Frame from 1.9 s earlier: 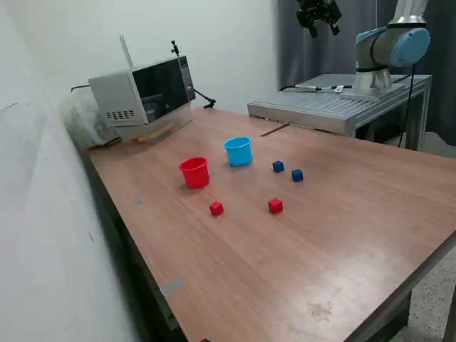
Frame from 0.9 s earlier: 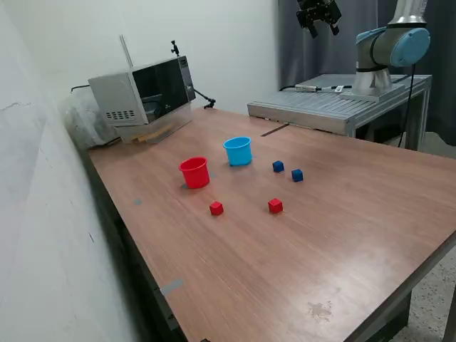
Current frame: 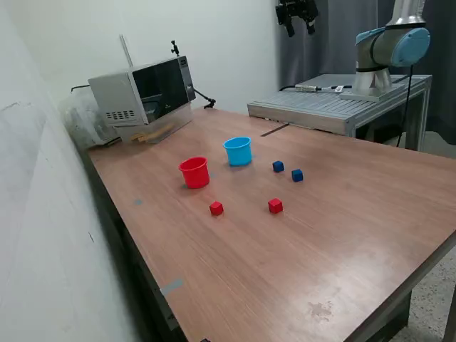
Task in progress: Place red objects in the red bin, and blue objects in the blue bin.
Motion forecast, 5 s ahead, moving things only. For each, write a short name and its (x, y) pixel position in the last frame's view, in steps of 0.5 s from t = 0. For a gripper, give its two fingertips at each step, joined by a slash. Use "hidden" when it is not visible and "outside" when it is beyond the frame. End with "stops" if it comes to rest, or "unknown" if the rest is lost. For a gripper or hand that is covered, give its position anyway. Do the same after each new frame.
blue cube: (278, 167) (278, 167) (278, 167) (278, 167) (278, 167) (277, 166) (274, 163) (271, 160) (262, 148) (246, 130) (238, 133)
gripper: (293, 36)/(311, 33) (276, 46)/(296, 37) (271, 93)/(290, 88) (263, 125)/(279, 128) (269, 148)/(285, 154) (275, 157)/(291, 165) (273, 161)/(289, 168) (278, 167)/(278, 167) (265, 149)/(265, 149) (245, 131)/(245, 131) (239, 132)/(239, 132)

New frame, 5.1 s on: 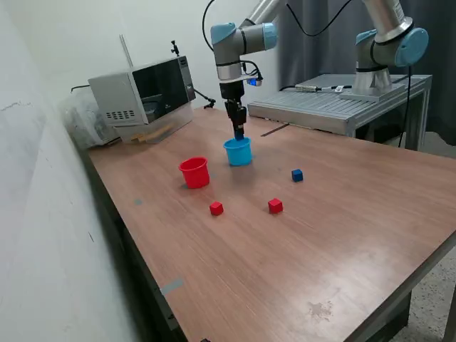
gripper: (239, 133)/(239, 133) (238, 126)/(250, 132) (271, 125)/(285, 132) (299, 139)/(316, 147) (298, 158)/(315, 167) (292, 169)/(307, 179) (290, 176)/(290, 176) (281, 156)/(281, 156) (284, 151)/(284, 151) (278, 146)/(301, 151) (277, 153)/(305, 154)

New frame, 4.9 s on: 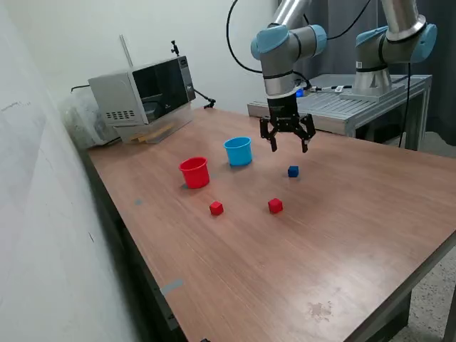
blue cube: (293, 172) (293, 172) (293, 172) (292, 171) (284, 148) (259, 130) (243, 127) hidden hidden hidden hidden
gripper: (277, 151)/(305, 152) (280, 164)/(308, 163) (281, 167)/(309, 166) (295, 171)/(295, 171) (286, 148)/(286, 148) (262, 129)/(262, 129) (243, 127)/(243, 127) (230, 126)/(242, 128) (235, 118)/(257, 118) (270, 117)/(301, 114) (272, 137)/(303, 137)

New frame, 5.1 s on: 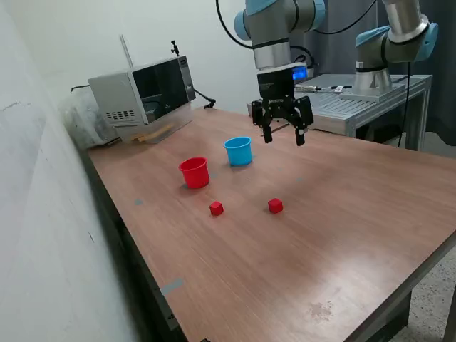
red cube: (275, 206) (275, 206) (275, 206) (275, 206) (275, 206) (269, 199) (242, 162) (206, 134) (193, 142) (192, 154) hidden
gripper: (271, 143)/(301, 145) (259, 166)/(280, 175) (260, 186)/(280, 199) (263, 194)/(283, 207) (272, 202)/(280, 207) (274, 205)/(274, 205) (243, 162)/(243, 162) (202, 132)/(202, 132) (188, 139)/(188, 139) (193, 156)/(193, 156) (189, 149)/(195, 159)

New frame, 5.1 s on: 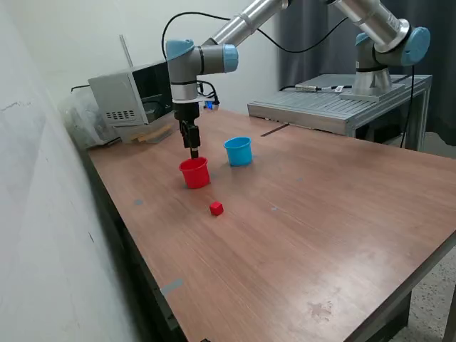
red cube: (216, 209) (216, 209) (216, 209) (216, 209) (216, 209) (216, 209) (216, 209) (214, 207) (208, 180) (199, 143) (192, 133)
gripper: (188, 148)/(195, 158) (188, 137)/(199, 146) (198, 132)/(216, 138) (194, 148)/(214, 154) (197, 180)/(216, 189) (207, 198)/(227, 207) (209, 202)/(229, 211) (218, 210)/(218, 210) (207, 185)/(207, 185) (200, 140)/(200, 140) (191, 131)/(191, 131)

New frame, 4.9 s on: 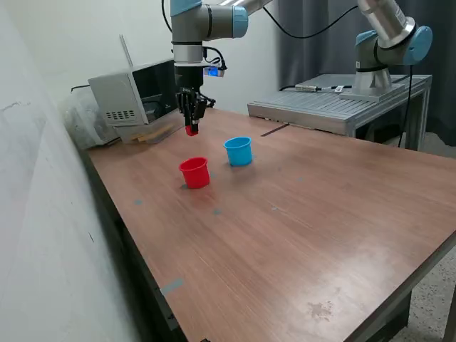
red cube: (192, 130) (192, 145) hidden hidden hidden hidden hidden hidden hidden hidden hidden
gripper: (192, 131)/(192, 131) (193, 148)/(193, 148) (191, 158)/(191, 158) (188, 157)/(188, 157) (183, 139)/(195, 147) (204, 92)/(218, 96) (255, 60)/(273, 62) (285, 44)/(305, 45) (314, 33)/(336, 31) (319, 30)/(341, 28) (319, 30)/(341, 28)

